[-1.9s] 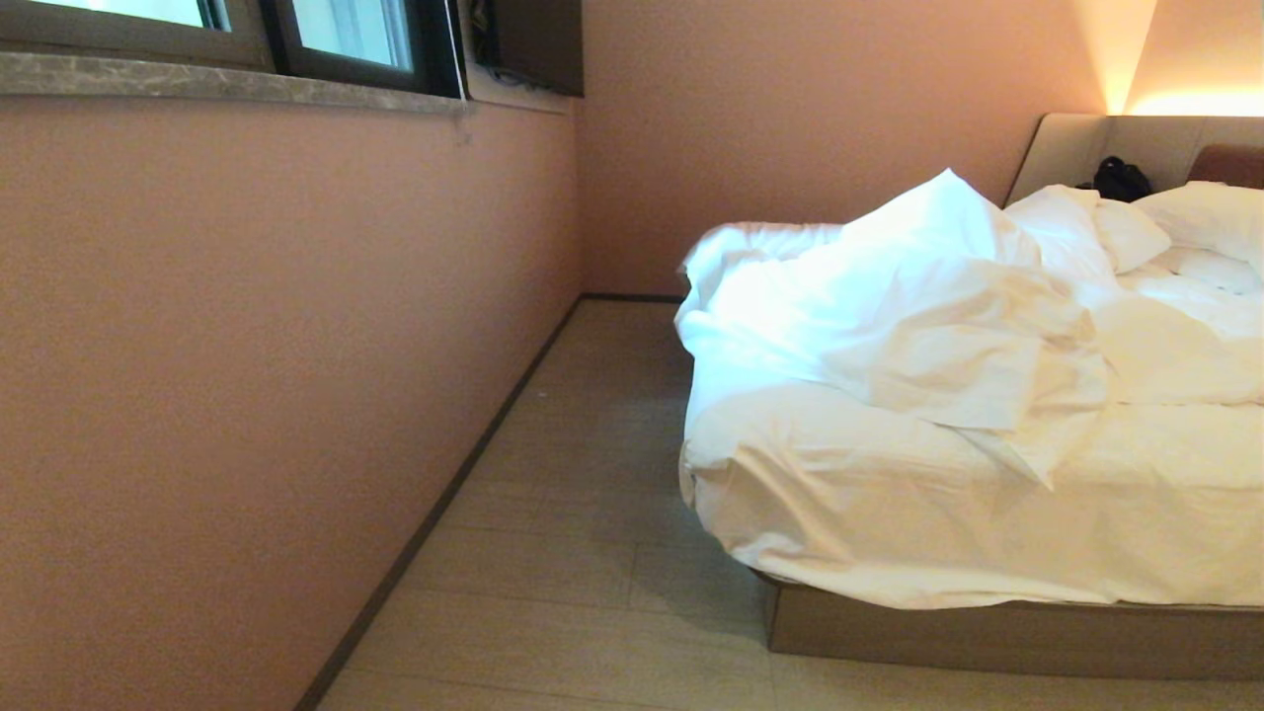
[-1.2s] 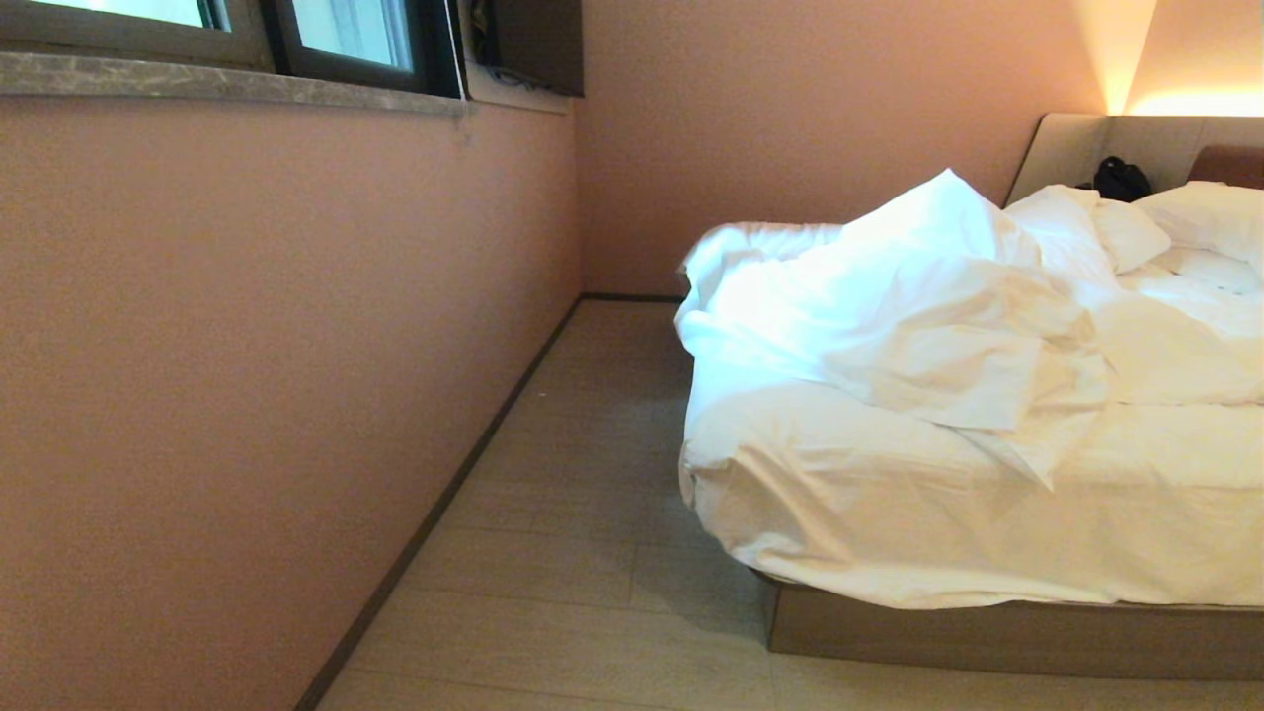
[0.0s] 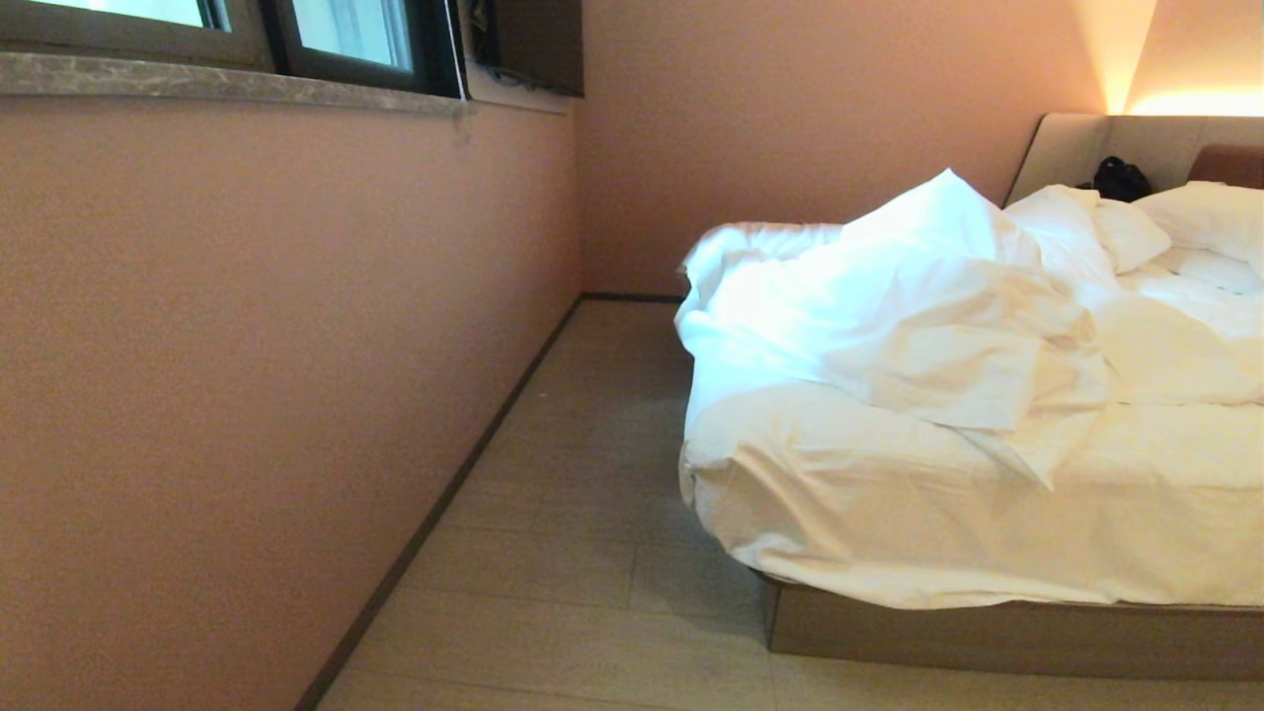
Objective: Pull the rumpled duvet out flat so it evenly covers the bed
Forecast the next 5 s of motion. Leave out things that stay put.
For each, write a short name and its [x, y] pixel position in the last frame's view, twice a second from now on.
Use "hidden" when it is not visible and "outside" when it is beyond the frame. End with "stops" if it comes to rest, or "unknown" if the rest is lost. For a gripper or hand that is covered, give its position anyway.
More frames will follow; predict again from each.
white duvet: [948, 312] [937, 312] [907, 312] [859, 312] [814, 312] [769, 312] [723, 314] [679, 314] [638, 314] [600, 315] [562, 315]

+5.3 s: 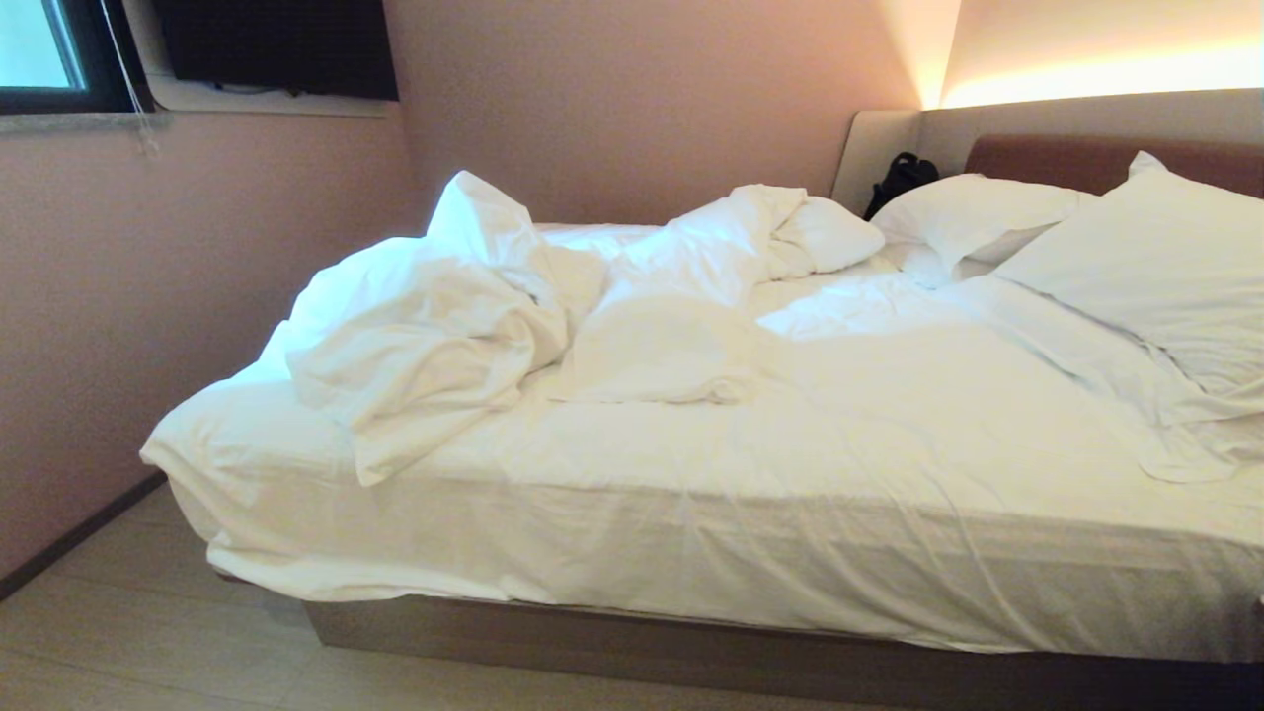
white duvet: [537, 316] [500, 316] [471, 316] [468, 319] [461, 328] [452, 342] [452, 342] [452, 342] [440, 343] [427, 344] [423, 345]

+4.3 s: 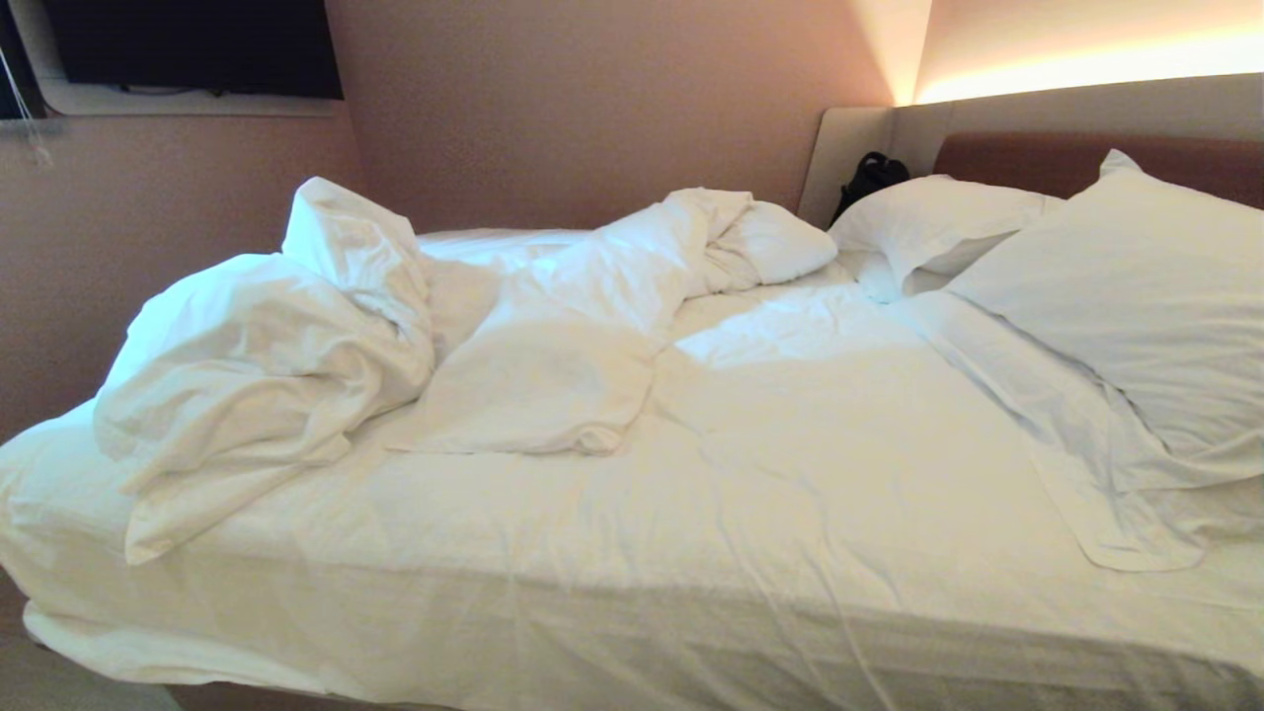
robot's left gripper: outside outside outside outside outside outside outside [89, 607] [299, 425] [423, 411] [520, 405]

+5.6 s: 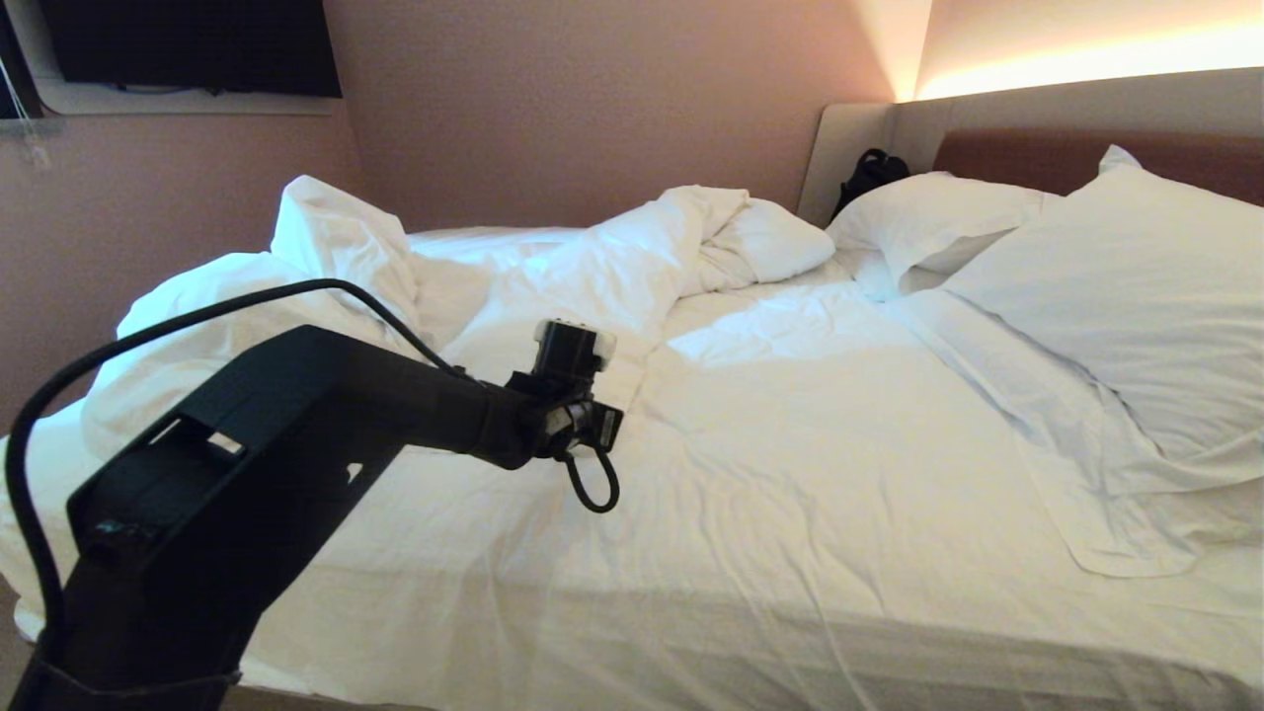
white duvet: [421, 346] [421, 346] [421, 346] [421, 346] [421, 346] [421, 346] [421, 346] [422, 346] [429, 346] [447, 351] [472, 359]
robot's left gripper: [584, 417] [600, 431] [603, 436] [598, 434] [583, 432] [578, 429] [568, 427] [569, 421] [583, 391] [650, 359] [762, 361]

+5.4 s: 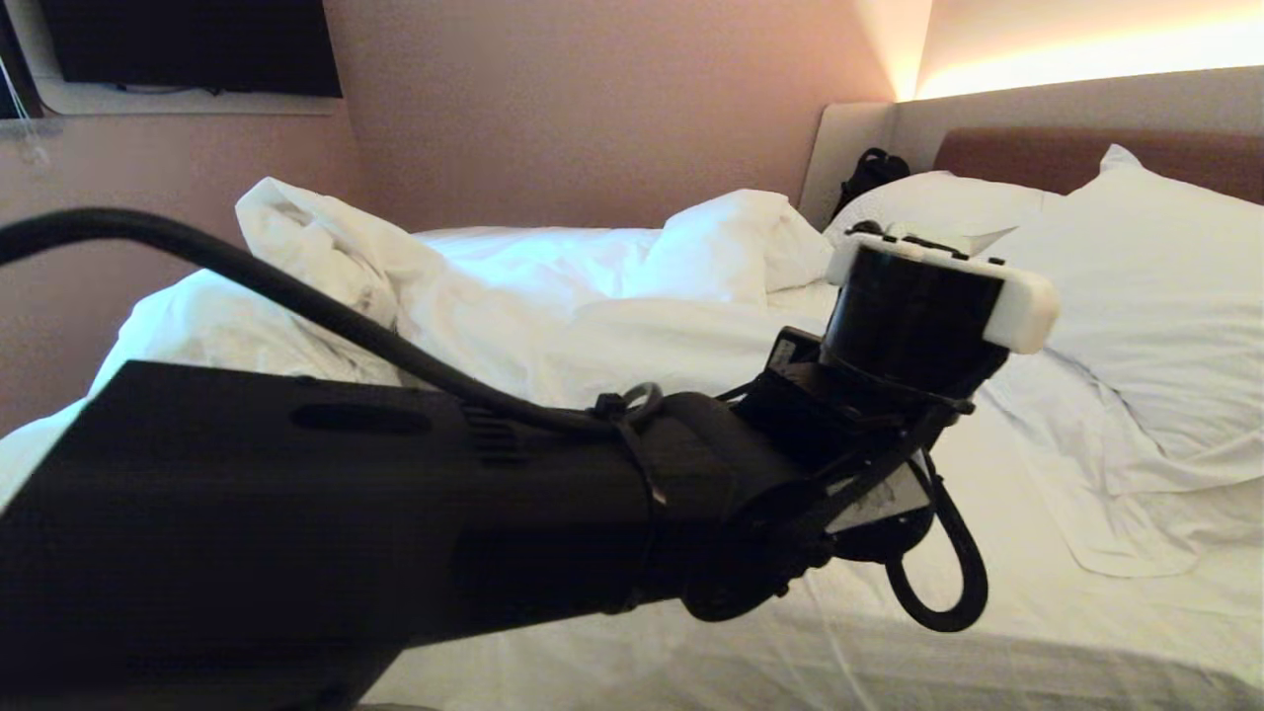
white duvet: [492, 365] [517, 384] [531, 398] stops
robot's left gripper: [862, 369] [952, 428] [967, 490] [989, 497] [979, 516] [879, 442] [627, 319] [514, 318] [457, 334] [448, 345] [430, 354]

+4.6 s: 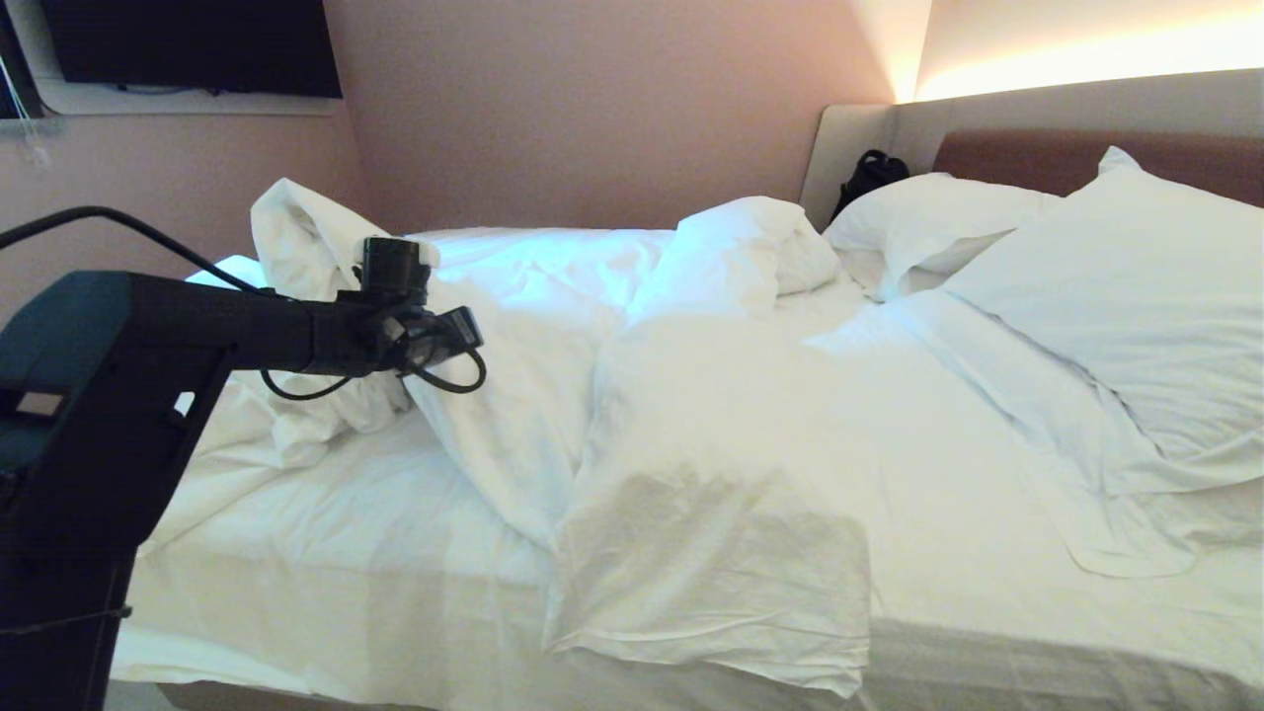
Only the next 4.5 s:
robot's left gripper: [447, 345] [423, 353] [407, 339] [416, 353] [424, 363] [426, 367] [426, 368] [422, 362] [461, 380] [438, 389]

